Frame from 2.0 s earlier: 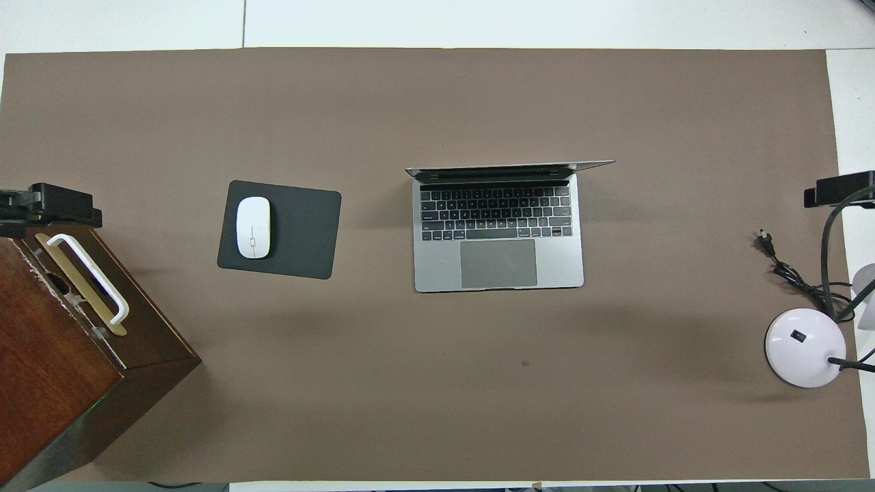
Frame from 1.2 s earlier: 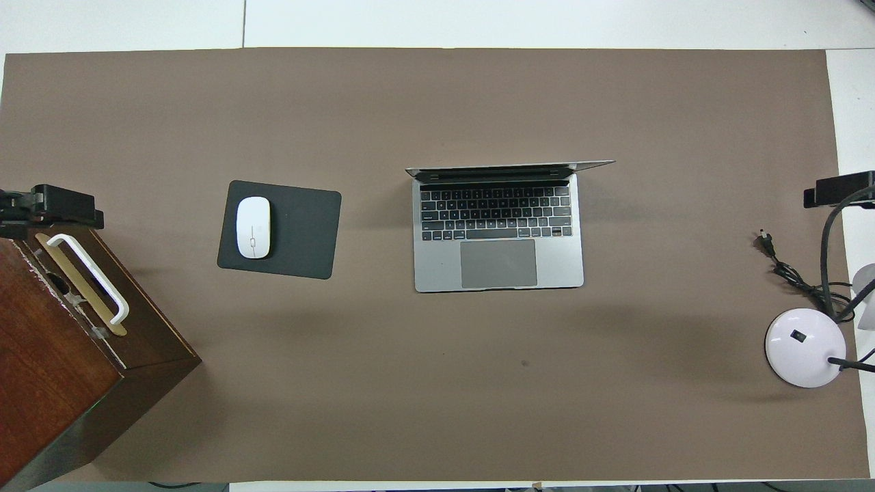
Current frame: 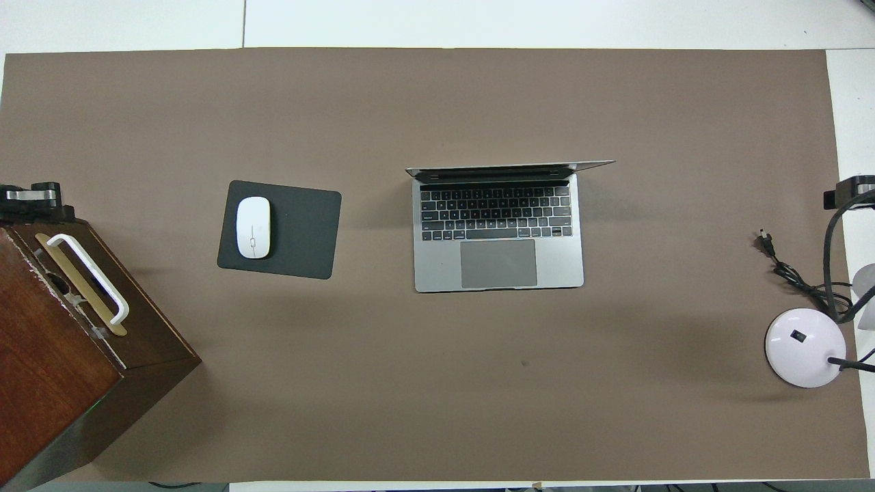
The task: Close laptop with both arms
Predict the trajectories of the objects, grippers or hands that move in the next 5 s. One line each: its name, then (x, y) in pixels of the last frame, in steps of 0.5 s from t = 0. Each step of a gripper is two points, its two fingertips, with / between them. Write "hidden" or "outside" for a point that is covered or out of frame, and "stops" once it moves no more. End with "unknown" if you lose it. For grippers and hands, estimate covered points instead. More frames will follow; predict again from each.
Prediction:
robot's left gripper: (66, 213)/(56, 214) (51, 189)/(50, 189) (54, 157)/(53, 158) (142, 150)/(141, 150) (248, 212)/(247, 212) (321, 243)/(320, 243) (379, 258)/(378, 258) (397, 257)/(396, 257) (403, 257)/(403, 257) (416, 261)/(415, 260) (420, 263)/(420, 263)
robot's right gripper: (853, 200)/(827, 199) (853, 159)/(852, 159) (773, 119)/(772, 119) (643, 124)/(642, 124) (567, 132)/(566, 132) (539, 121)/(538, 121) (541, 114)/(541, 114) (545, 99)/(545, 99) (526, 92)/(525, 93) (492, 109)/(491, 109) (500, 123)/(499, 123)

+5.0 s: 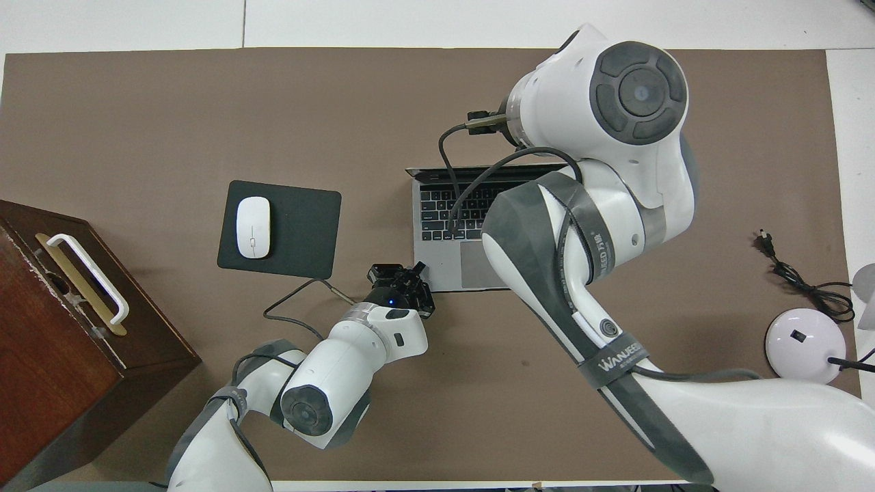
robot's right gripper: (501, 123)/(500, 123) (515, 127)/(515, 127) (524, 138)/(524, 138) (531, 148)/(530, 148) (531, 158)/(531, 158) (528, 177)/(528, 177) (524, 200)/(523, 200) (524, 221)/(523, 221) (524, 232)/(524, 232) (523, 238)/(523, 238) (522, 242)/(521, 242)

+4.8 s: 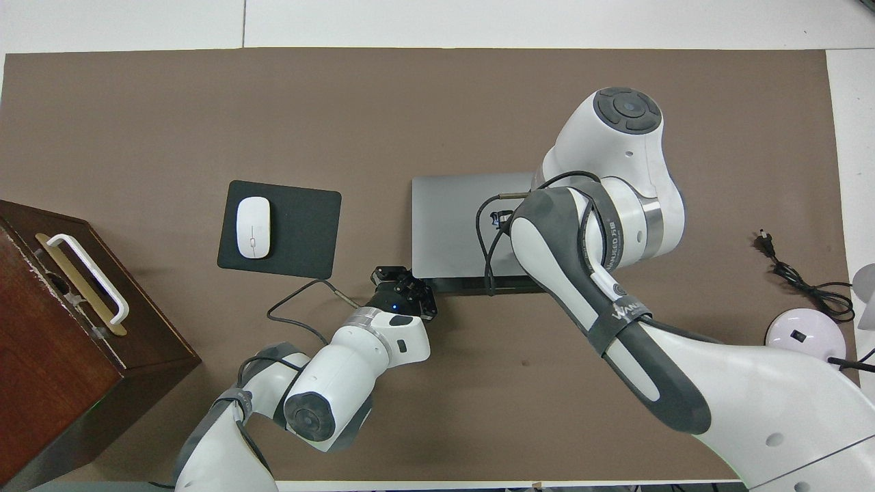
robot's left gripper: (424, 265)/(423, 265) (424, 265)/(423, 265) (424, 265)/(423, 265) (424, 265)/(423, 265) (423, 265)/(423, 265) (423, 265)/(423, 265) (425, 272)/(424, 272) (417, 280)/(417, 280) (392, 290)/(391, 289) (326, 289)/(325, 289) (248, 278)/(247, 278)
robot's right gripper: (523, 241)/(522, 241) (520, 244)/(519, 244) (520, 244)/(519, 244) (525, 239)/(524, 239) (583, 199)/(583, 199) (668, 176)/(667, 176) (733, 176)/(732, 176) (820, 181)/(789, 184) outside/(806, 192) outside/(814, 194) (868, 201)/(789, 202)

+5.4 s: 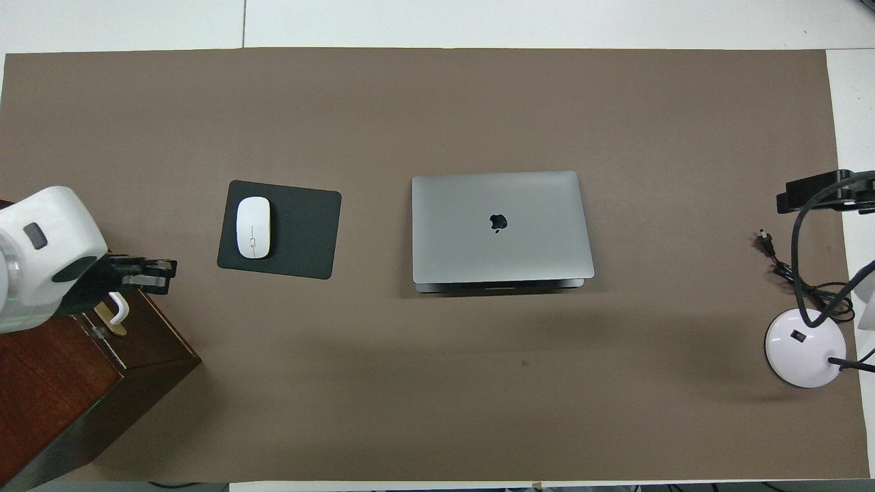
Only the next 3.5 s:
robot's left gripper: (168, 265)/(167, 265) (110, 258)/(94, 257) (90, 249)/(20, 251) (75, 249)/(1, 252) (54, 223)/outside (68, 203)/outside (77, 196)/(3, 201) (80, 199)/(7, 204)

